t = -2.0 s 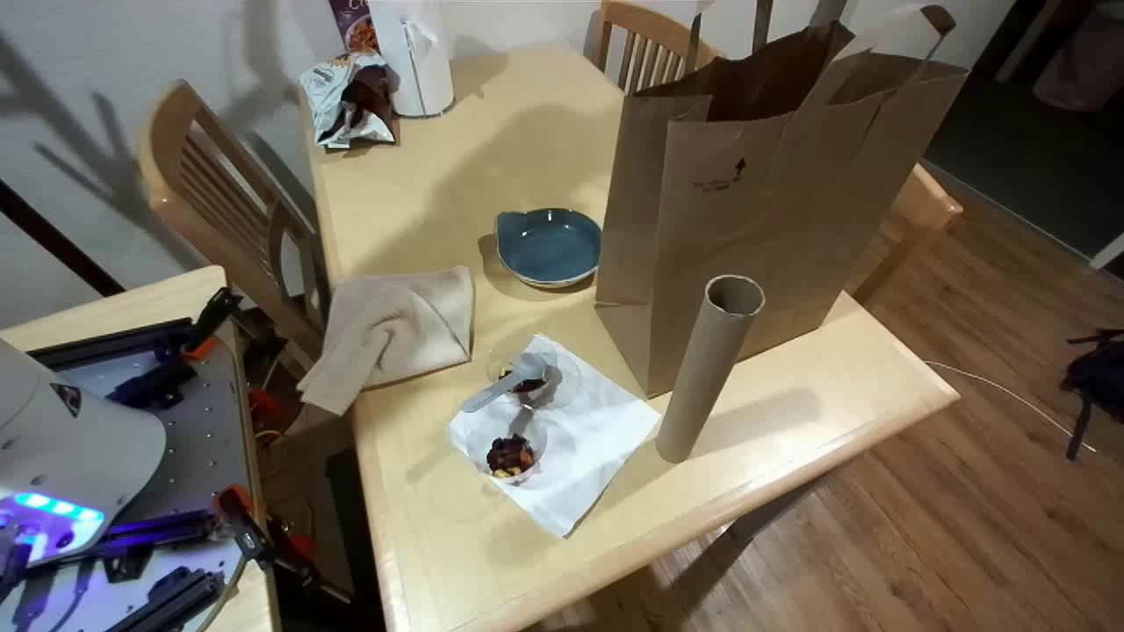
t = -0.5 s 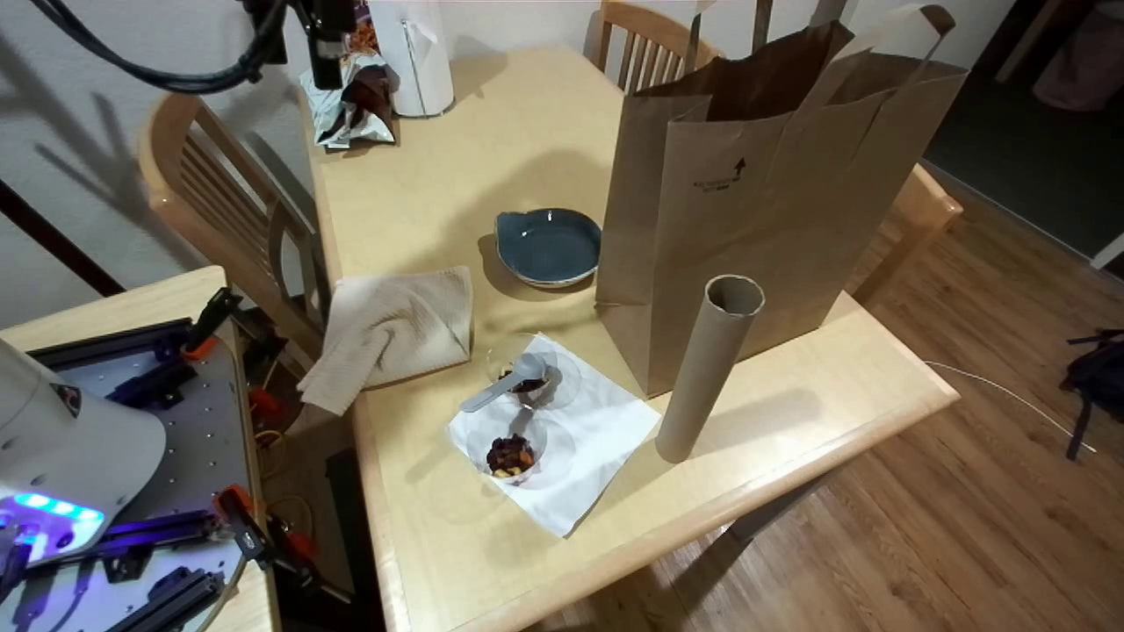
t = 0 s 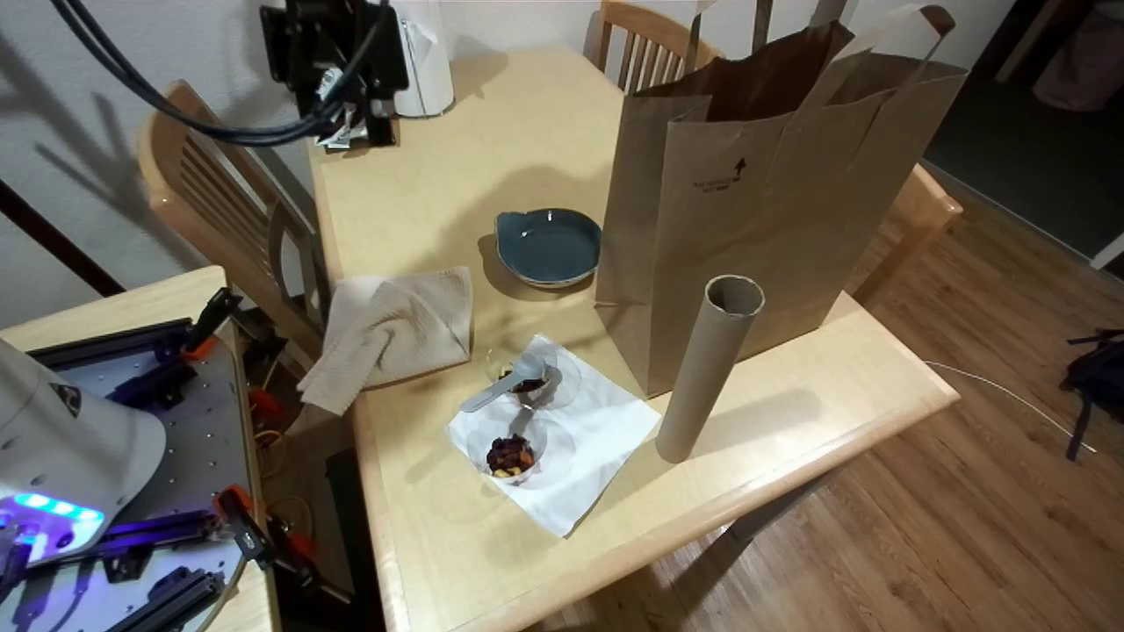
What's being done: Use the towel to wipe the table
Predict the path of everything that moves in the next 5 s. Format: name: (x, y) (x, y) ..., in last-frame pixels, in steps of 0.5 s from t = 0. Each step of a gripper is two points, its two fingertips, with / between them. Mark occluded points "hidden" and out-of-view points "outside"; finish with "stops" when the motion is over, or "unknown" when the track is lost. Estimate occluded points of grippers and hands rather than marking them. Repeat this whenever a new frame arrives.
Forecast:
beige towel: (388, 334) (388, 334) (388, 334) (388, 334) (388, 334) (388, 334) (388, 334) (388, 333) (386, 329) (379, 311) (373, 271)
gripper: (381, 147)/(322, 139) (403, 201)/(339, 193) (454, 221)/(389, 220) (456, 228)/(391, 227) (435, 265)/(372, 259) (433, 293)/(371, 289) (452, 305)/(390, 312) (467, 302)/(407, 316) (449, 320)/(403, 332) (426, 309)/(408, 314) (405, 246)/(404, 246)

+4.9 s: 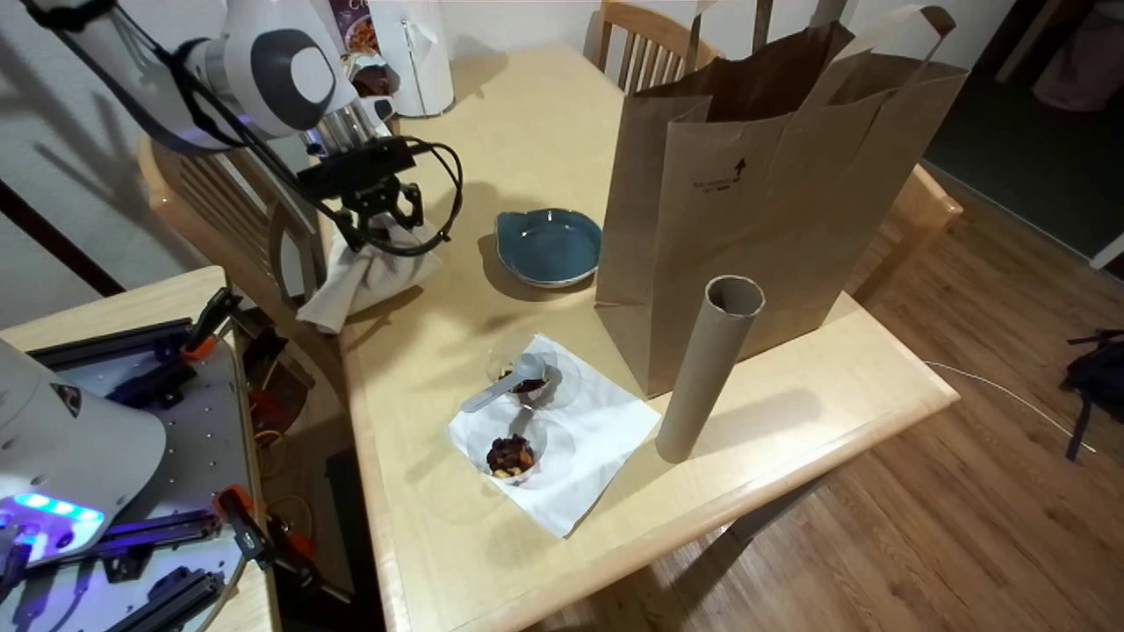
beige towel: (371, 272) (388, 266) (402, 252) (411, 255) (408, 283) (394, 320) (383, 351) (369, 324) (367, 284) (359, 277) (365, 297)
gripper: (405, 251)/(404, 251) (432, 252)/(429, 252) (444, 227)/(442, 228) (457, 245)/(455, 245) (469, 296)/(467, 297) (447, 352)/(444, 352) (437, 367)/(435, 367) (431, 328)/(428, 329) (422, 276)/(420, 277) (406, 259)/(404, 259) (421, 298)/(419, 298)

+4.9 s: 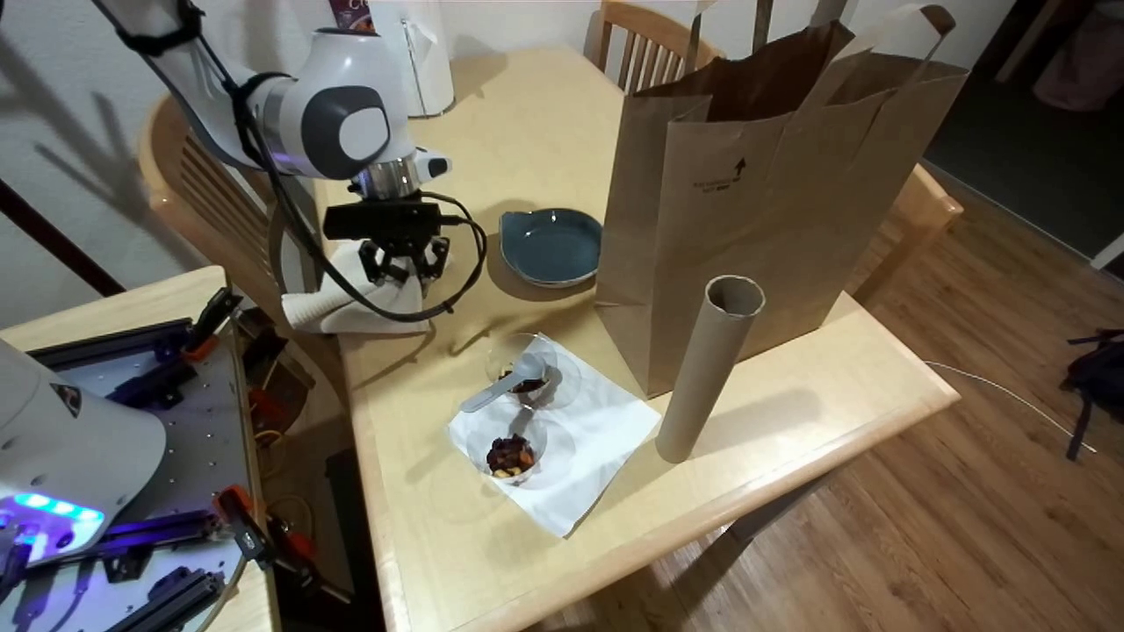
beige towel: (364, 293) (377, 324) (391, 359) (391, 358) (396, 332) (401, 320) (403, 313) (405, 306) (403, 324) (395, 319) (392, 315)
gripper: (419, 293)/(417, 293) (430, 323)/(428, 323) (441, 359)/(439, 359) (446, 348)/(444, 348) (454, 321)/(452, 321) (455, 276)/(453, 277) (435, 250)/(433, 250) (467, 292)/(465, 293) (469, 322)/(467, 322) (448, 298)/(425, 297) (438, 201)/(385, 204)

